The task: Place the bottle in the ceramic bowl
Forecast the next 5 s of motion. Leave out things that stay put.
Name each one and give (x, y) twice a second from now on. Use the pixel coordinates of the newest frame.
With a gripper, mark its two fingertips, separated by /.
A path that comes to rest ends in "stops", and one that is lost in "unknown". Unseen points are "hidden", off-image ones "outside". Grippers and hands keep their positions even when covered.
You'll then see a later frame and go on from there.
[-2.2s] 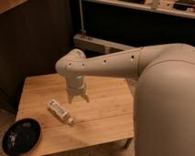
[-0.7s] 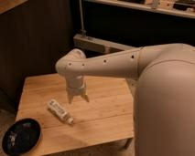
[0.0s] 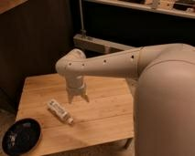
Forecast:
robot's right gripper: (70, 102)/(88, 100) (65, 101)/(83, 97) (60, 100)/(74, 90) (59, 100)/(72, 89) (54, 98)/(67, 87) (55, 106)/(68, 94) (51, 112)/(63, 99) (47, 116)/(60, 102) (47, 119)/(59, 106) (52, 117)/(64, 105) (51, 115)/(63, 103)

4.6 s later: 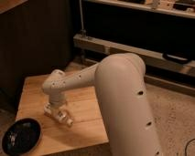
clear plastic bottle with white label and cap: (58, 115) (58, 115) (58, 115) (57, 116) (56, 118) (57, 119) (57, 120) (51, 107) (41, 103) (27, 106) (14, 108)
robot's right gripper: (52, 116)/(64, 104) (51, 116)/(63, 103) (48, 118)/(60, 105) (46, 120)/(58, 107) (46, 122)/(58, 110) (51, 121)/(56, 116) (54, 118)/(55, 117) (50, 107)/(51, 106) (38, 97)/(39, 96) (17, 104)/(18, 103) (7, 107)/(8, 106)

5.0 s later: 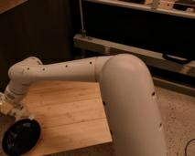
clear plastic bottle with white label and cap: (14, 108) (11, 115) (8, 121) (7, 127) (9, 130) (10, 133) (11, 137) (13, 140) (15, 140) (16, 139) (16, 138)
robot's right gripper: (7, 107)/(8, 106) (5, 108)/(6, 106) outside outside outside outside/(0, 133) outside/(6, 133) outside/(13, 130) outside/(17, 130) stops

